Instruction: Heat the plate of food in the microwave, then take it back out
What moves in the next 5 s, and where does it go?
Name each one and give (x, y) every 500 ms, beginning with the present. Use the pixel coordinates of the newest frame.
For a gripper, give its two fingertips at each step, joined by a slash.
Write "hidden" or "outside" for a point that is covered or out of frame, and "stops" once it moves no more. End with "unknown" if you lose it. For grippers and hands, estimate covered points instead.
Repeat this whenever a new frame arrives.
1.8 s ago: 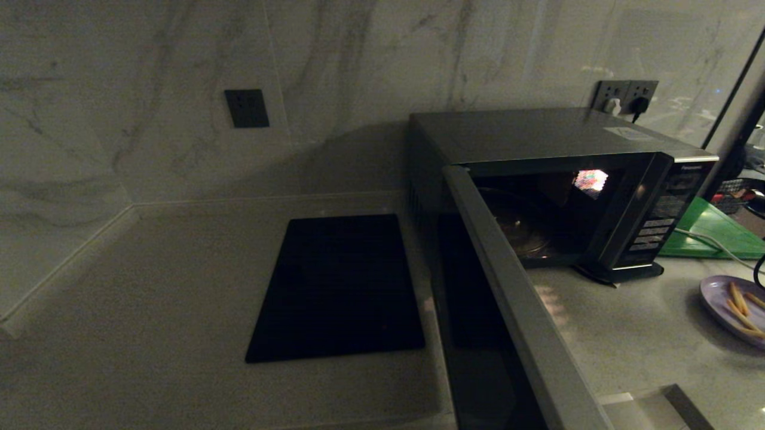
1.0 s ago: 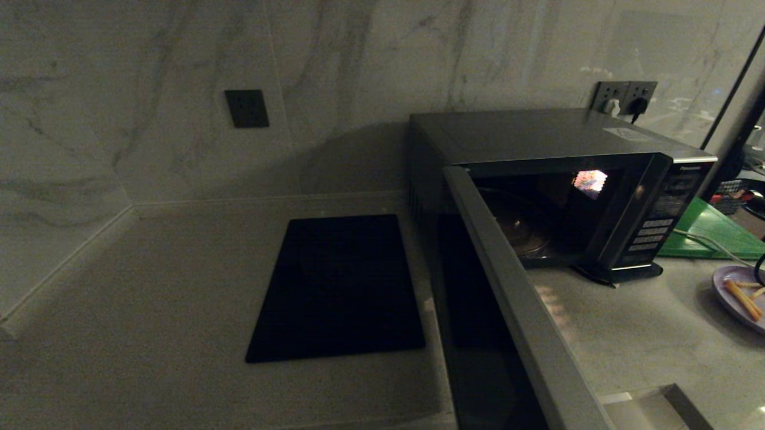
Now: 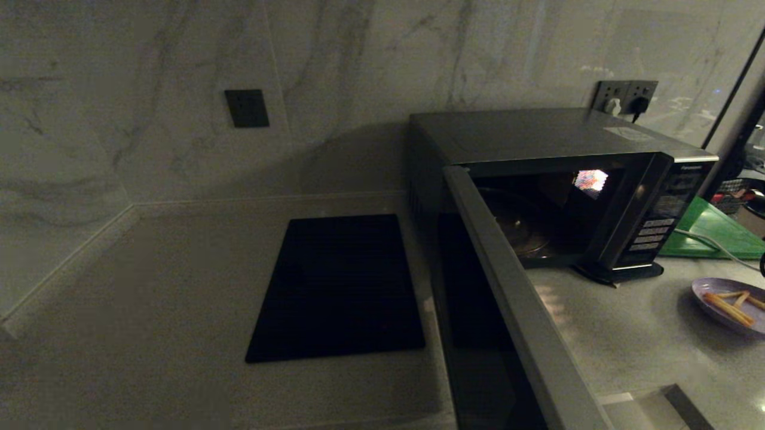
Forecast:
purple plate of fries: (746, 311) (738, 311) (722, 305) (695, 291) (611, 281) (556, 238) (536, 229) (519, 223) (503, 218) (493, 224) (496, 227)
robot's right gripper: outside outside outside outside (683, 308)/(684, 309) (609, 262)/(610, 264) (579, 240)/(580, 241) (564, 229)/(565, 230) (547, 241)/(547, 242) (538, 250)/(539, 251) (533, 242)/(545, 256)

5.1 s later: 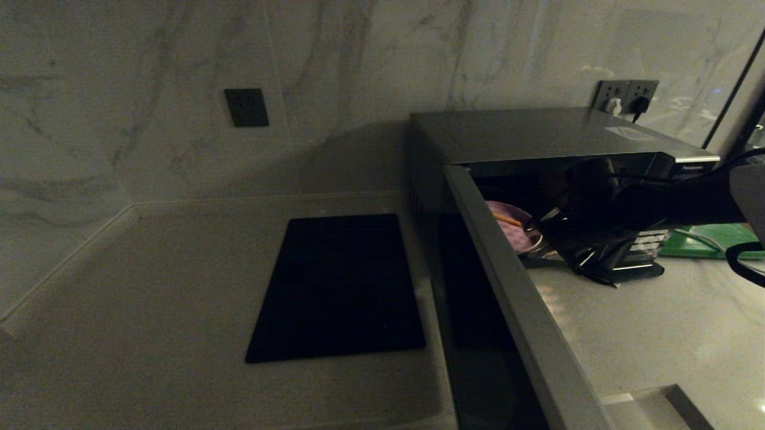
microwave door: (507, 334) (507, 334) (507, 334) (507, 334) (507, 334) (507, 334) (507, 334) (507, 334) (514, 334) (543, 333) (569, 326)
robot's right gripper: (531, 238)/(549, 256) (539, 217)/(564, 246) (583, 229)/(600, 244) (669, 237)/(671, 238) (722, 180)/(724, 181) outside (602, 327)/(604, 325) (514, 345)/(516, 344) (509, 342)/(511, 341) (533, 289)/(536, 288) (571, 279)/(573, 278)

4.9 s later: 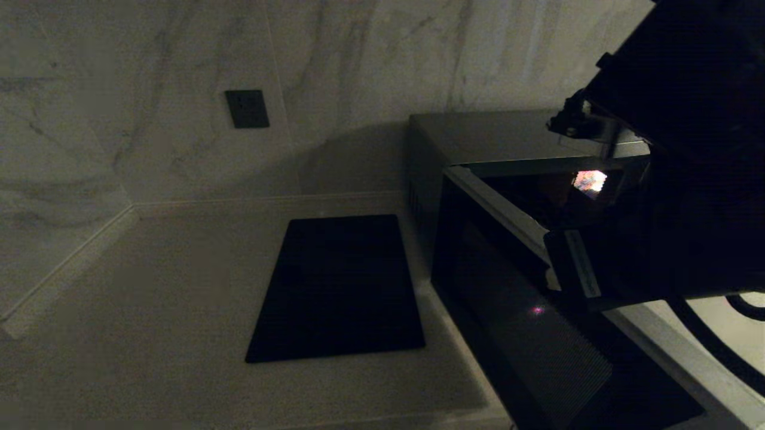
microwave door: (567, 330) (577, 317) (588, 302) (591, 283) (591, 270) (582, 252) (574, 244) (567, 237) (560, 232) (553, 227) (552, 227)
robot's right gripper: (562, 282)/(564, 282) (603, 272)/(606, 272) (646, 260)/(648, 260) (672, 256)/(674, 257) (672, 249)/(674, 249) (658, 230)/(660, 230) (645, 214)/(647, 215) (640, 202)/(642, 202) (623, 199)/(625, 200) (614, 192)/(616, 193) (607, 191)/(608, 192)

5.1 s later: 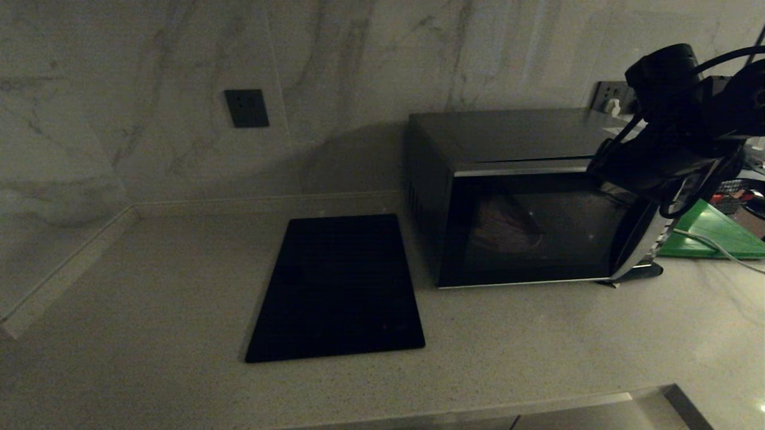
robot's right gripper: (605, 189)/(607, 190) (599, 189)/(600, 189) (592, 193)/(594, 193) (587, 191)/(588, 192) (609, 188)/(610, 188) (746, 218)/(748, 219) outside outside outside outside outside

